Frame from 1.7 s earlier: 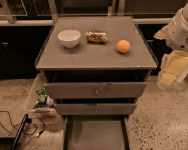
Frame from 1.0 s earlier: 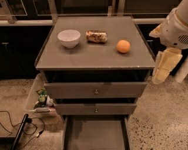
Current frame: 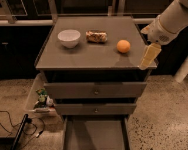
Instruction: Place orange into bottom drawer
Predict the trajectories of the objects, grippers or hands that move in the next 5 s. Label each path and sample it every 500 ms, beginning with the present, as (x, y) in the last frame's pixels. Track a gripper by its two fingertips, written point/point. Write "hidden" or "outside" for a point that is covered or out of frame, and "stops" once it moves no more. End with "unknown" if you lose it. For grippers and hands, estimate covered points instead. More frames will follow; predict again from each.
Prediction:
robot gripper: (142, 68)/(141, 31) (139, 66)/(141, 32) (135, 63)/(139, 32) (131, 59)/(136, 32) (127, 55)/(133, 33) (123, 54)/(128, 34) (120, 53)/(125, 36) (119, 52)/(123, 38) (119, 50)/(122, 39) (119, 49)/(121, 40) (119, 48)/(121, 39)

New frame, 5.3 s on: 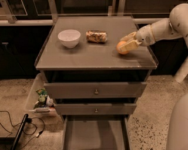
orange: (123, 48) (127, 50) (132, 56) (138, 71) (140, 84) (137, 88) (130, 106) (127, 115) (124, 117) (120, 120) (112, 125)
robot gripper: (120, 50)/(121, 40) (124, 53)/(124, 41) (128, 60)/(129, 47) (133, 76)/(134, 60) (135, 89)/(136, 74) (133, 93)/(134, 79) (127, 111)/(127, 98) (124, 119)/(124, 107) (121, 122)/(121, 110) (117, 125)/(117, 113) (110, 129)/(110, 118)

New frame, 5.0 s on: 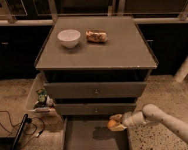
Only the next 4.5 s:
orange: (112, 125) (110, 126) (107, 130) (104, 134) (102, 136) (101, 138) (100, 139) stops
robot gripper: (110, 129)/(110, 118) (108, 130)/(108, 120) (105, 134)/(105, 123) (102, 138)/(103, 127) (100, 140)/(101, 130) (98, 142)/(99, 132) (98, 143)/(99, 133) (99, 145)/(101, 132) (104, 147)/(107, 129) (110, 149)/(113, 126)

